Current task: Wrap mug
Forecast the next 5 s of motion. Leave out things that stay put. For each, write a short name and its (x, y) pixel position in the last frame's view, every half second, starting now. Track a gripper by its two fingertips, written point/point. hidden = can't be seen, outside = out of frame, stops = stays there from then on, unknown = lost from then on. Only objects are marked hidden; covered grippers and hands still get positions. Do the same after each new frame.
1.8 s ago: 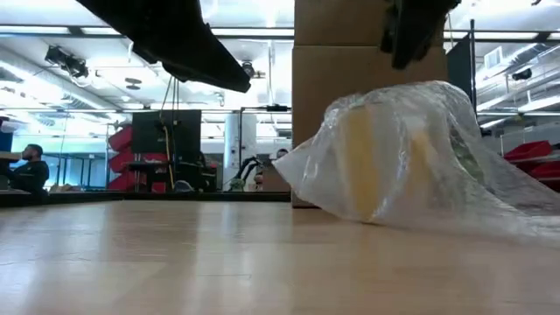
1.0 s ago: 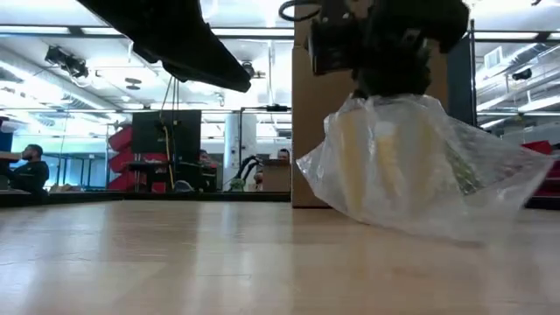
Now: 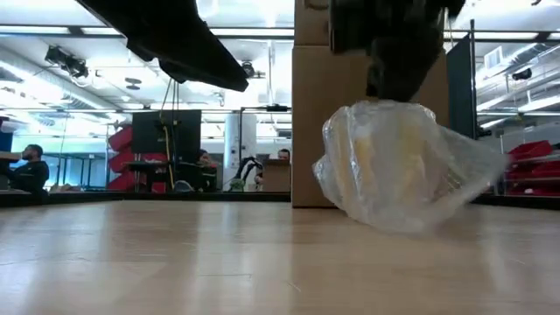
yellow mug: (382, 163) (373, 164) (373, 164) (373, 164) (371, 163) (368, 163) (366, 163) (361, 161) (354, 15) hidden hidden
clear bubble wrap: (403, 165) (374, 165) (379, 165) (383, 165) (387, 166) (384, 166) (374, 166) (361, 163) (352, 25) hidden hidden
brown cardboard box: (370, 114) (370, 114) (370, 114) (370, 114) (370, 114) (370, 114) (370, 114) (370, 114) (370, 114) (355, 112) (340, 111)
left gripper: (245, 88)/(245, 81) (245, 87)/(245, 80) (244, 86)/(245, 79) (244, 86)/(244, 79) (245, 83)/(248, 75) (250, 89)/(253, 79) (255, 108)/(259, 98) (255, 109)/(257, 100) (211, 98)/(213, 94) (212, 91)/(214, 87) (212, 85)/(215, 80)
right gripper: (385, 131)/(380, 123) (373, 149)/(369, 140) (375, 149)/(371, 140) (377, 149)/(374, 140) (390, 96)/(374, 85) (394, 74)/(370, 59) (374, 150)/(359, 131) (361, 164)/(355, 140) outside outside outside

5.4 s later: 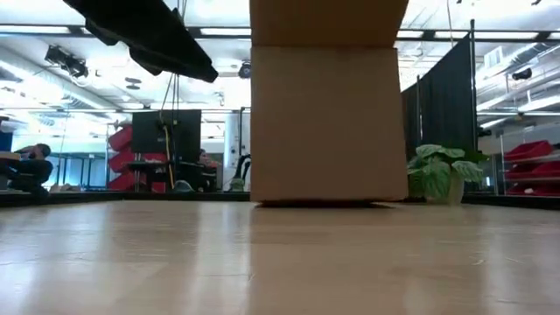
brown cardboard box: (328, 110) (325, 112) (322, 114) (322, 114) (324, 113) (340, 110) (361, 108) (337, 109) (335, 108) (335, 108) (321, 108)
left gripper: (213, 80)/(216, 74) (211, 85)/(214, 80) (209, 90)/(212, 86) (204, 105)/(207, 100) (210, 104)/(213, 100) (207, 107)/(210, 103) (204, 108)/(208, 104) (201, 104)/(204, 99) (203, 66)/(205, 60) outside outside
right gripper: outside outside outside outside (395, 29)/(388, 24) (401, 42)/(396, 35) outside (408, 30)/(403, 25) outside outside outside

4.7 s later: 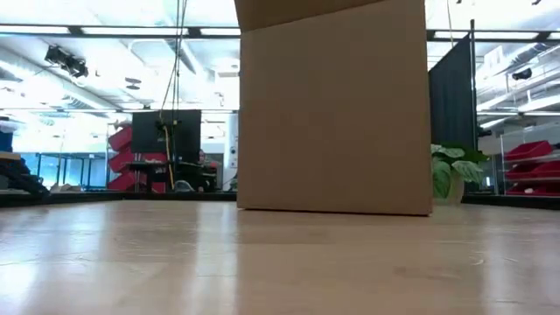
brown cardboard box: (335, 108) (312, 108) (316, 104) (320, 101) (351, 107) (370, 109) (371, 108) (376, 108) (370, 104) (328, 96) (278, 93)
left gripper: outside outside outside outside (294, 14)/(291, 10) (293, 38)/(293, 33) outside (333, 9)/(329, 5) (291, 28)/(290, 22) (238, 24)/(238, 17) outside

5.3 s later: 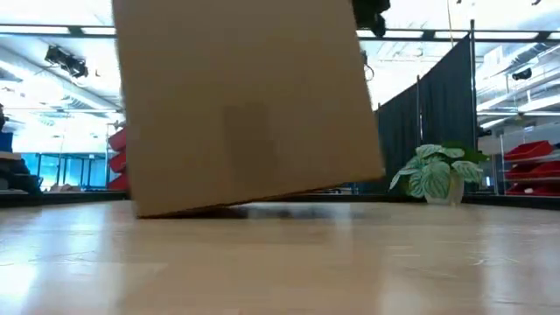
brown cardboard box: (248, 93) (211, 100) (206, 100) (198, 100) (175, 100) (171, 100) (171, 100) (173, 100) (185, 100) (201, 100) (245, 103)
left gripper: outside outside outside outside outside outside outside outside outside (59, 28)/(57, 21) (126, 63)/(128, 56)
right gripper: (324, 26)/(324, 18) (313, 19)/(313, 12) outside outside (267, 23)/(267, 16) (265, 20)/(265, 13) outside outside outside (338, 29)/(342, 19) (289, 95)/(287, 87)

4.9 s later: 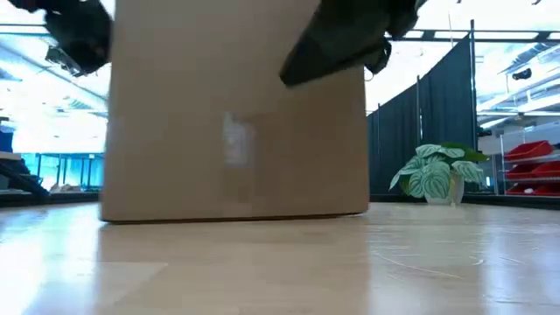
brown cardboard box: (236, 102) (278, 107) (267, 109) (265, 112) (262, 115) stops
left gripper: (110, 58)/(112, 51) (190, 84)/(193, 76) (197, 88)/(196, 84) (180, 72)/(175, 61) (163, 55)/(154, 38) (146, 38)/(133, 15) (166, 45)/(157, 32) (153, 58)/(151, 54) (139, 59)/(137, 56) (131, 57)/(129, 54) (133, 66)/(132, 62)
right gripper: (285, 84)/(283, 75) (304, 138)/(303, 132) (293, 157)/(291, 151) (316, 139)/(313, 120) (339, 120)/(335, 89) (362, 102)/(357, 58) (412, 44)/(416, 39) (454, 36)/(456, 31) (440, 55)/(441, 50) (436, 63)/(438, 58) (433, 78)/(434, 74)

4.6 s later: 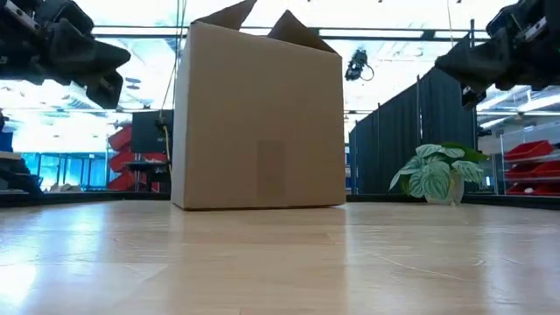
left gripper: (130, 57)/(128, 53) (134, 68)/(133, 65) (138, 76)/(137, 72) (140, 71)/(139, 67) stops
right gripper: (436, 64)/(437, 60) (432, 82)/(434, 77) (430, 96)/(431, 92) stops

